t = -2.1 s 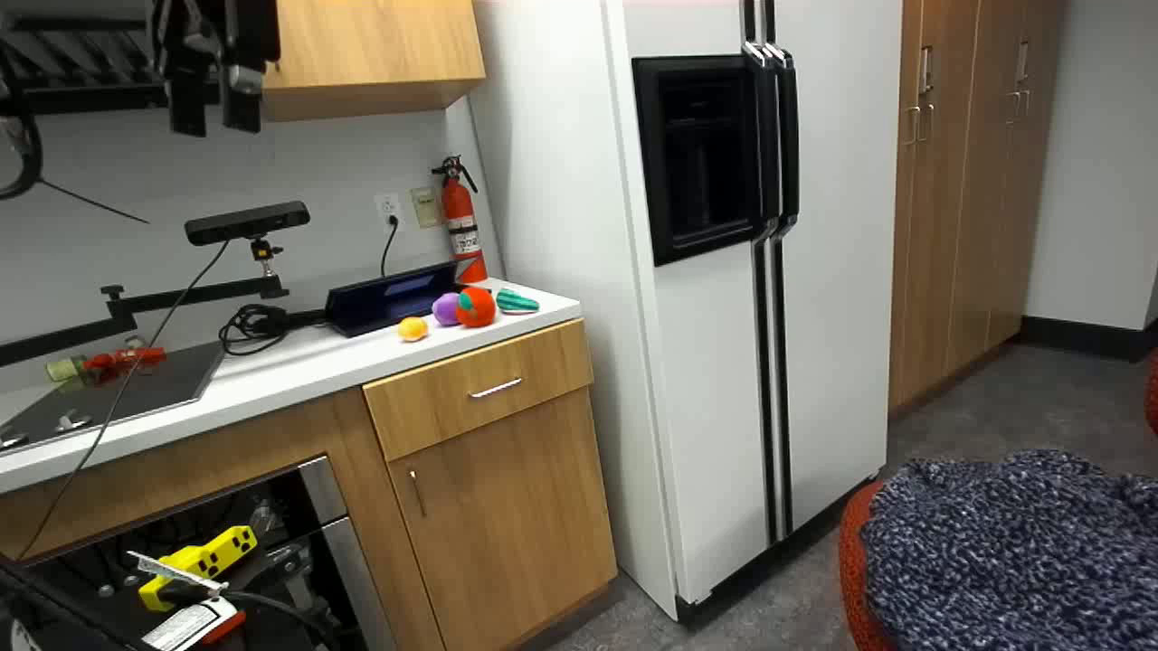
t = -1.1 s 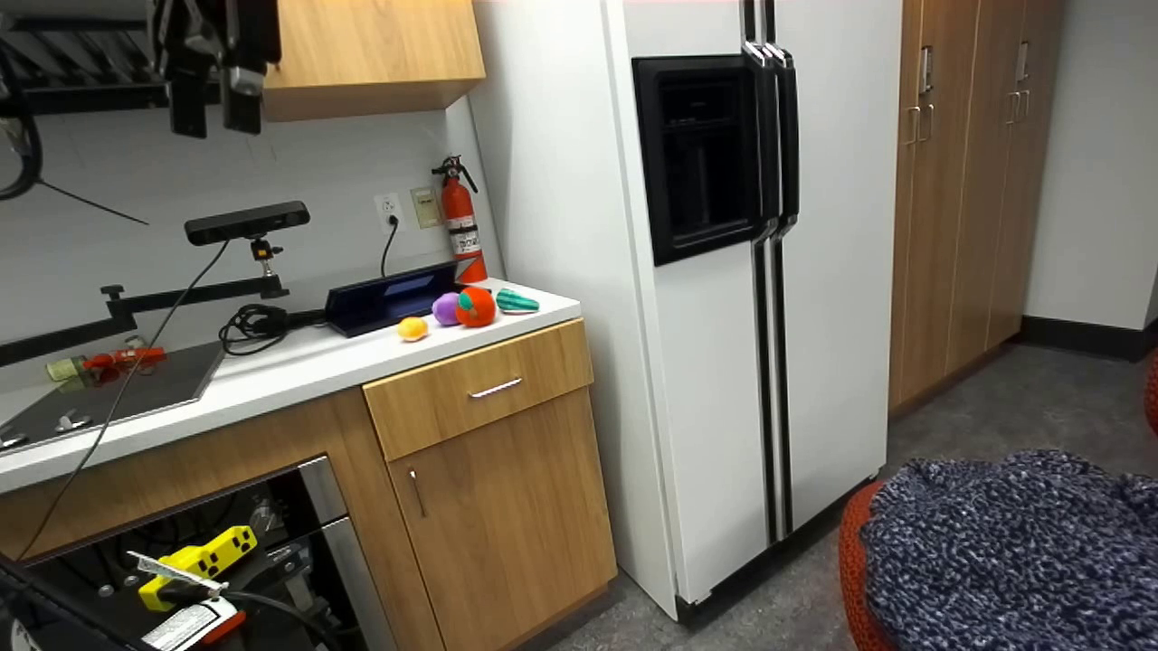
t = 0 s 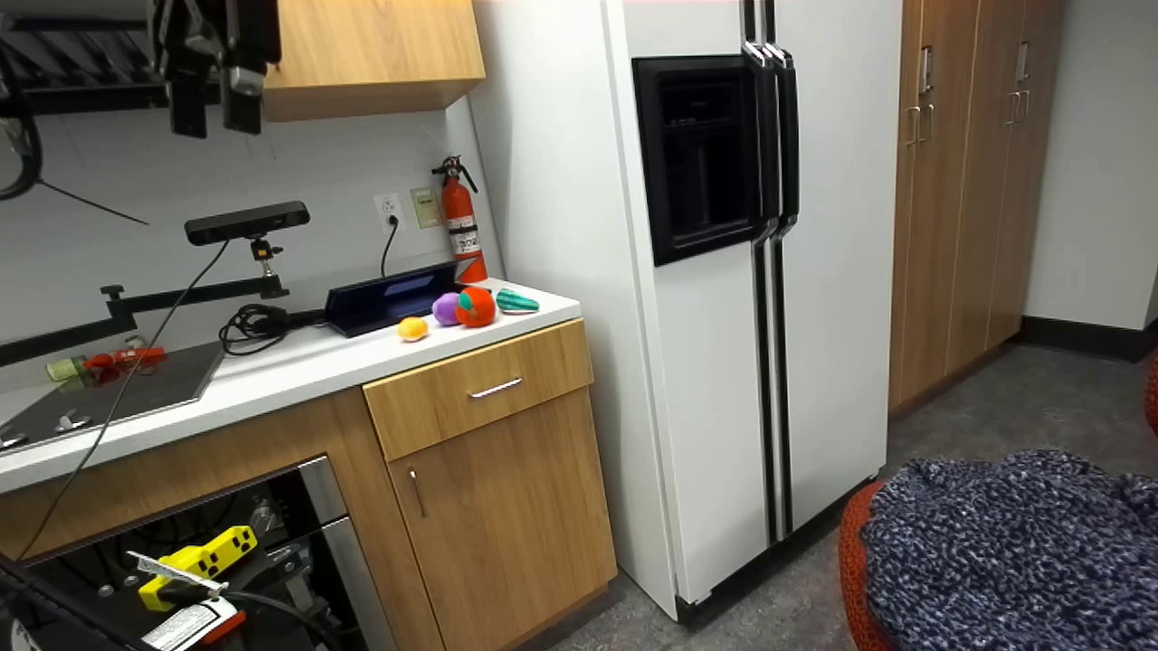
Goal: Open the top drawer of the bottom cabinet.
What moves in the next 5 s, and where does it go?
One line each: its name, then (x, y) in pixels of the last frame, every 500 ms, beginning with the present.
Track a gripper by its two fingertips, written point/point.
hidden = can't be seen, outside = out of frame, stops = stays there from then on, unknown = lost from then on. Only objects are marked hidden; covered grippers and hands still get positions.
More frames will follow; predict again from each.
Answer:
gripper: (240, 127)/(193, 134) (240, 127)/(193, 134) (240, 127)/(193, 134) (240, 127)/(193, 134) (240, 127)/(193, 134) (291, 148)/(242, 154) (423, 192)/(367, 200) (481, 201)/(425, 210) (483, 211)/(427, 219) (533, 264)/(475, 267) (539, 311)/(485, 306)

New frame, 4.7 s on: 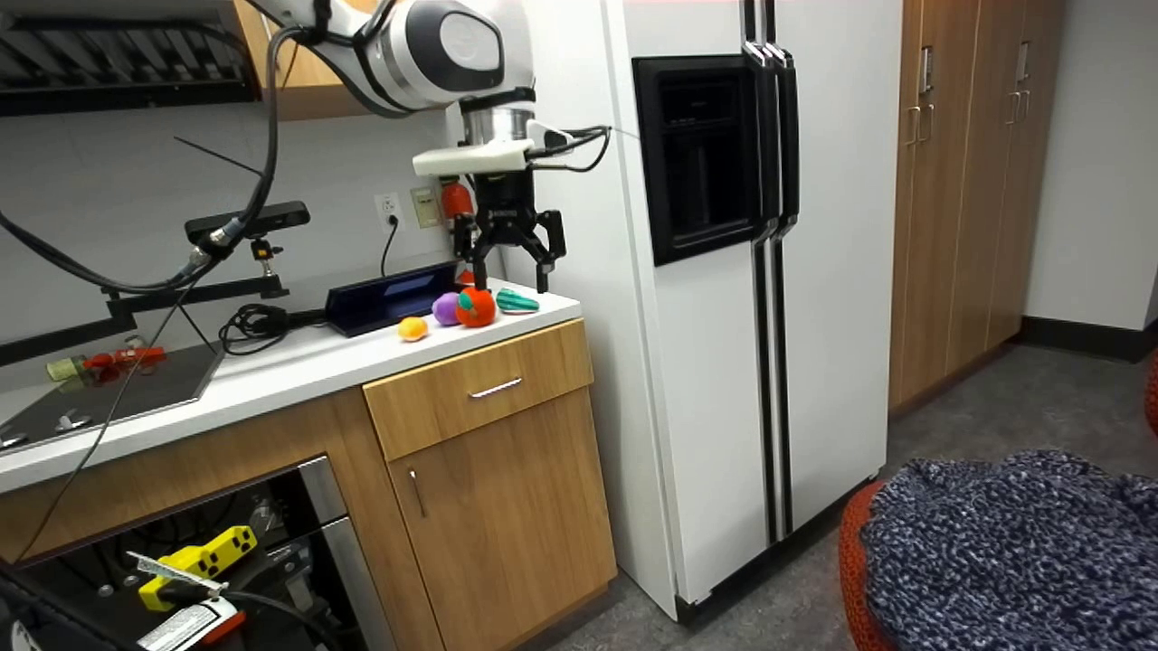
gripper: (542, 291)/(485, 290) (533, 317)/(481, 311) (525, 318)/(474, 311) (538, 315)/(490, 306) (555, 341)/(511, 327) (542, 356)/(501, 339) (526, 357)/(502, 344) (504, 350)/(502, 349) (495, 361)/(495, 361) (492, 375)/(491, 375) (493, 384)/(493, 384)

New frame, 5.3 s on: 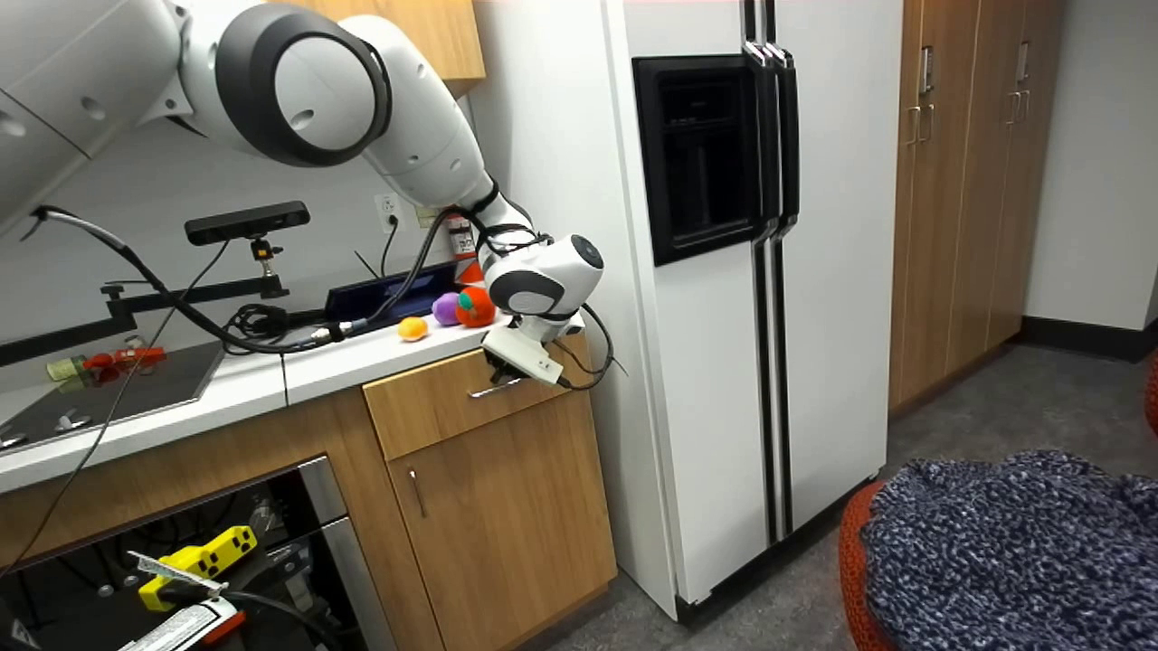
gripper: (495, 381)/(495, 381) (497, 386)/(497, 386) (505, 393)/(505, 393) (516, 403)/(516, 403) (483, 399)/(483, 399) (414, 359)/(413, 359) (448, 342)/(447, 342) (485, 344)/(484, 344) (489, 337)/(488, 337) (493, 344)/(492, 344) (496, 343)/(496, 343)

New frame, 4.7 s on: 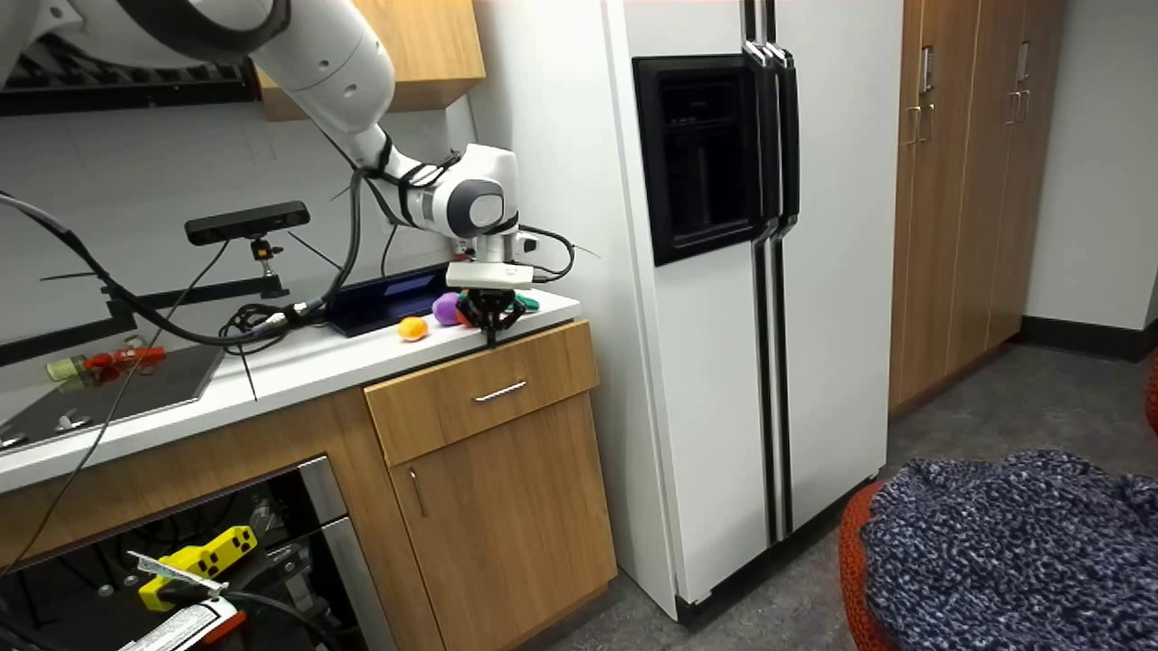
wooden drawer with metal handle: (483, 389) (483, 389) (483, 389) (489, 396) (492, 400) (493, 400) (495, 401) (498, 405) (507, 414) (518, 424) (523, 429)
gripper: (493, 346)/(493, 346) (499, 342)/(498, 342) (508, 344)/(508, 344) (523, 350)/(523, 350) (525, 352)/(524, 352) (509, 345)/(509, 345) (512, 362)/(511, 362) (519, 369)/(519, 369) (516, 387)/(516, 387) (483, 407)/(482, 407) (447, 416)/(446, 416)

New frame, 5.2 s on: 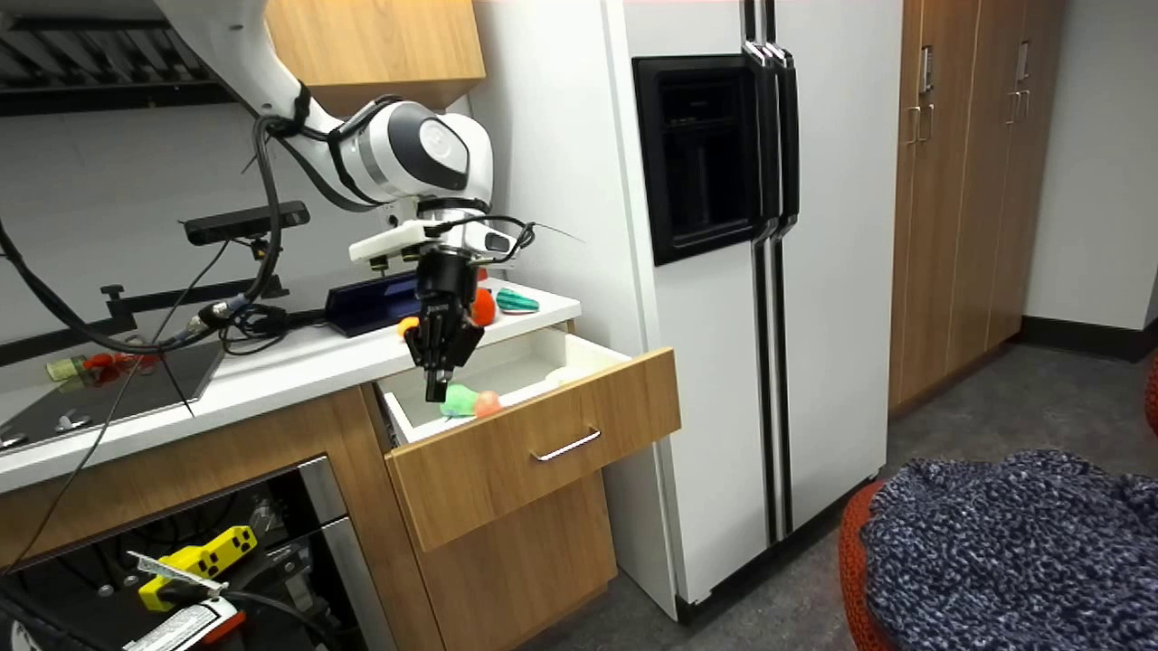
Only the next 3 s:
gripper: (438, 402)/(438, 402) (417, 358)/(417, 358) (467, 312)/(466, 312) (513, 264)/(512, 264) (513, 261)/(512, 261) (519, 277)/(498, 284) (520, 268)/(475, 281)

